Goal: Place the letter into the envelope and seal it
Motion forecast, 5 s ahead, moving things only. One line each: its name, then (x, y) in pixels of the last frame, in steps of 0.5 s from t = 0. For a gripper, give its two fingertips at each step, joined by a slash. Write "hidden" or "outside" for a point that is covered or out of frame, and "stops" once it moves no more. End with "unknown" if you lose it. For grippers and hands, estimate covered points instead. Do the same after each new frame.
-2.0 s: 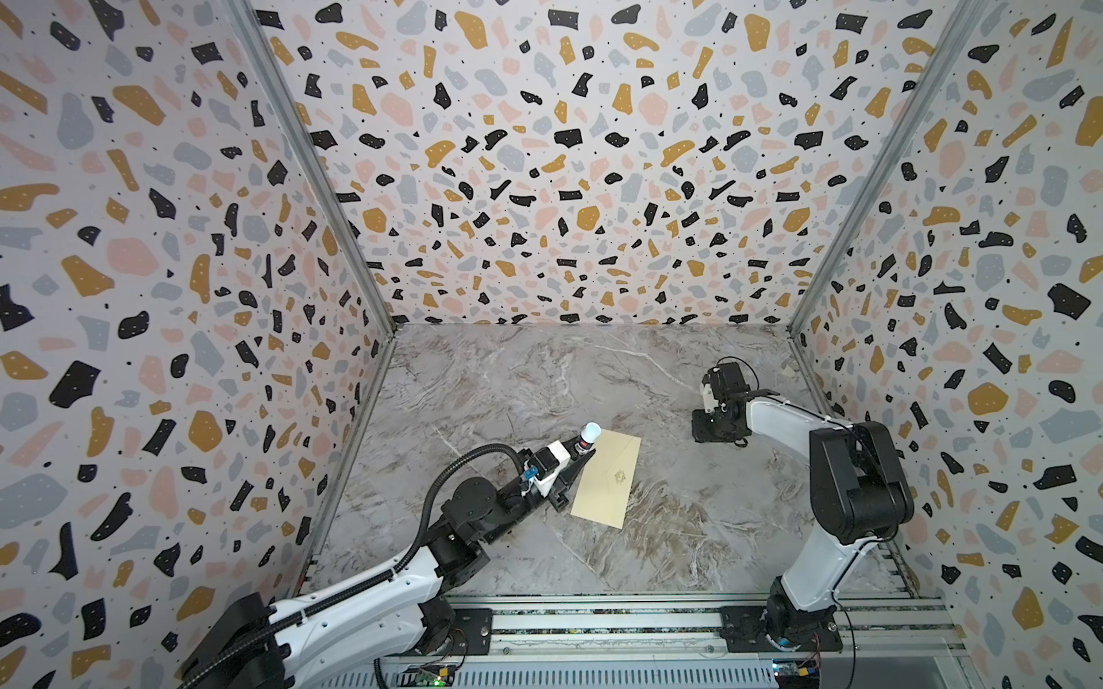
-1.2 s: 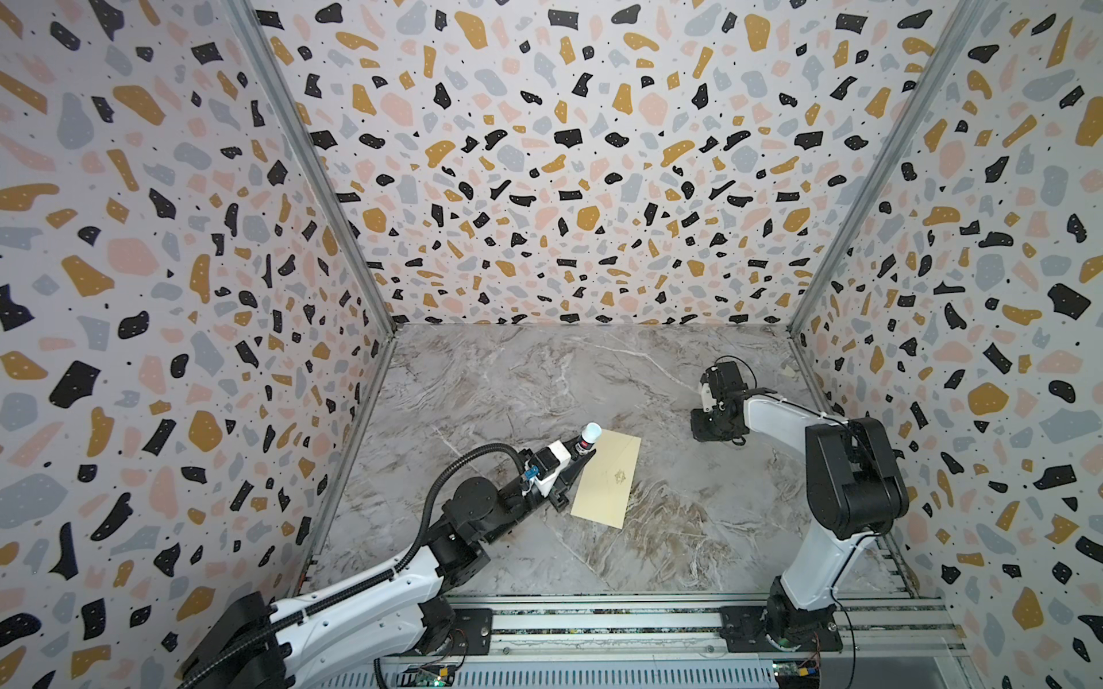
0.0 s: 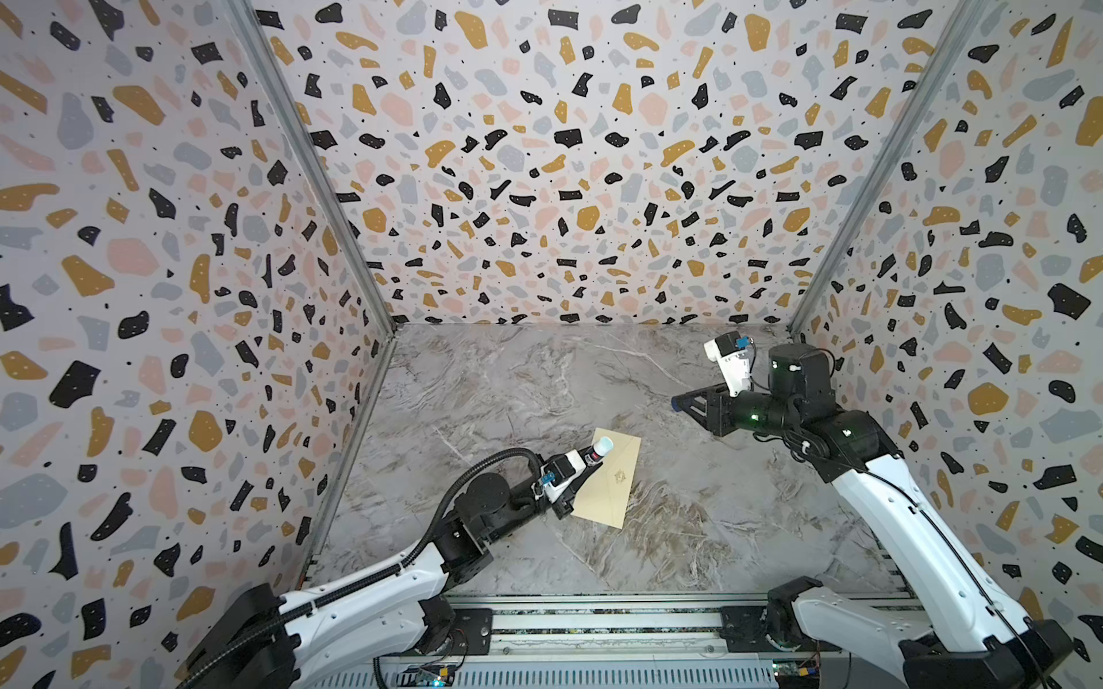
glue stick: (591, 458) (595, 462) (595, 462) (595, 465) (592, 468) (590, 470) (589, 473) (587, 476) (586, 477) (583, 481) (578, 491)
blue glue cap: (679, 403) (653, 432) (634, 446) (615, 455) (611, 459) (609, 462) (607, 466) (606, 469) (605, 470) (601, 473) (593, 479)
robot's left gripper: (593, 452)/(600, 463) (599, 458)/(605, 469) (601, 458)/(607, 469) (602, 461)/(608, 472) (602, 462)/(608, 474) (602, 464)/(607, 475) (602, 467)/(608, 478) (603, 471)/(608, 483) (602, 471)/(607, 483) (598, 473)/(603, 484) (589, 483)/(595, 494)
robot's right gripper: (676, 401)/(684, 398) (651, 432)/(657, 427) (633, 447)/(638, 441) (622, 449)/(627, 443) (616, 452)/(622, 446) (613, 456)/(618, 449) (610, 461)/(615, 453) (612, 468)/(617, 458) (609, 471)/(614, 461) (603, 473)/(608, 463) (591, 484)/(597, 476)

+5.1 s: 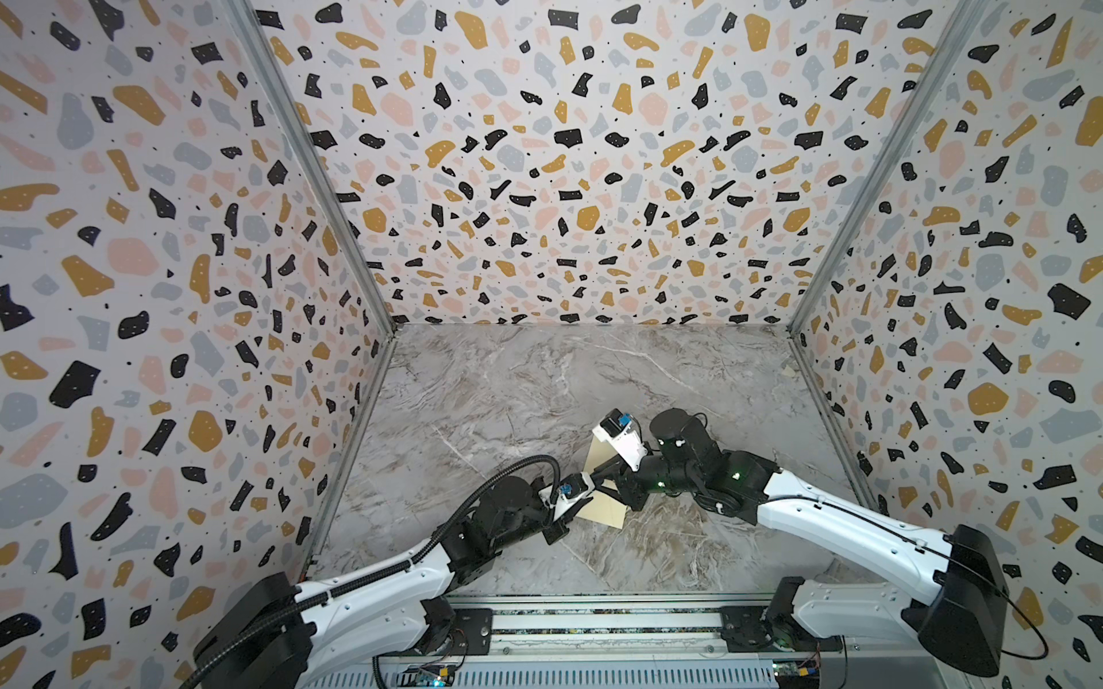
glue stick: (577, 493) (571, 500) (570, 500) (570, 495) (575, 479) (573, 462) (565, 444) (558, 454) (557, 461) stops
blue glue cap: (591, 481) (585, 489) (583, 489) (583, 484) (584, 464) (578, 447) (569, 431) hidden hidden hidden (564, 451)
robot's left gripper: (586, 487)/(592, 497) (574, 502)/(579, 512) (570, 502)/(576, 512) (569, 501)/(575, 511) (589, 461)/(596, 472) (588, 449)/(596, 456) (564, 451)/(573, 455) (552, 461)/(562, 464) (548, 464)/(557, 466) (545, 476)/(554, 478) (546, 474)/(555, 477)
robot's right gripper: (588, 489)/(594, 480) (576, 503)/(581, 496) (572, 503)/(579, 497) (570, 497)/(578, 493) (583, 456)/(600, 440) (640, 439)/(668, 414) (636, 457)/(670, 433) (641, 465)/(678, 445) (621, 484)/(661, 468) (622, 479)/(663, 465) (631, 478)/(672, 465)

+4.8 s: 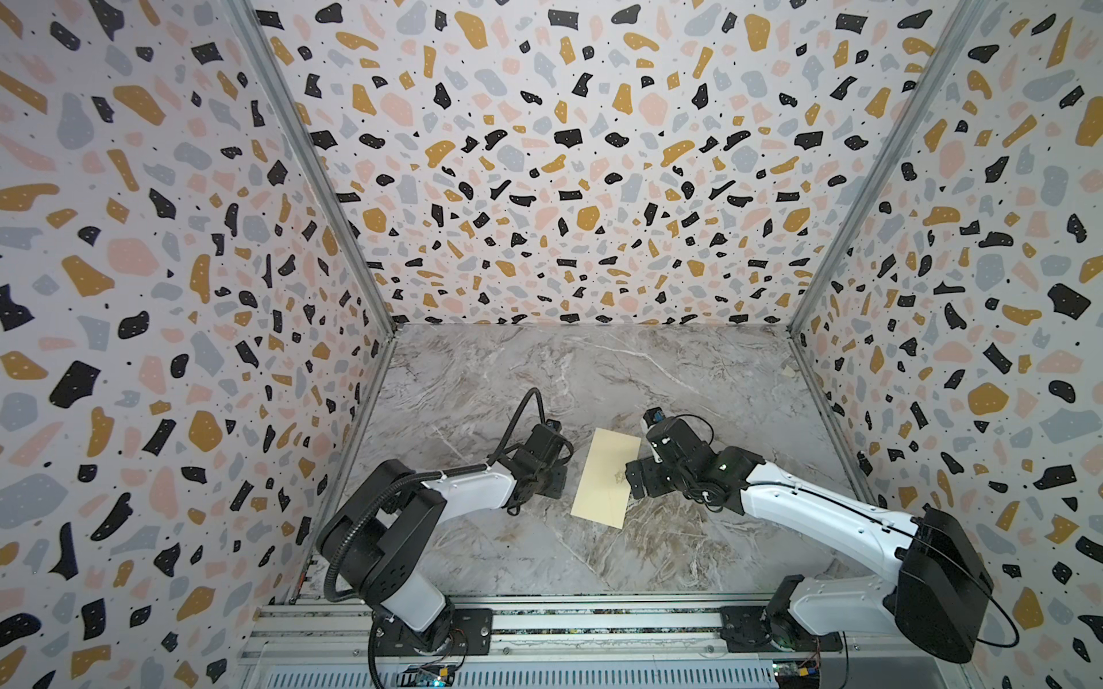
robot's left gripper: (546, 475)/(555, 477) (545, 474)/(557, 477) (545, 473)/(559, 477) (543, 464)/(570, 469) (517, 415)/(562, 419) (425, 444)/(476, 430) (394, 467)/(443, 443) (394, 457)/(443, 438) (415, 442)/(462, 433) stops
robot's right gripper: (627, 475)/(669, 462) (632, 479)/(673, 466) (636, 478)/(676, 465) (636, 476)/(677, 464) (643, 458)/(685, 448) (705, 421)/(750, 425) (737, 433)/(782, 444) (729, 428)/(775, 432) (722, 424)/(765, 424) stops

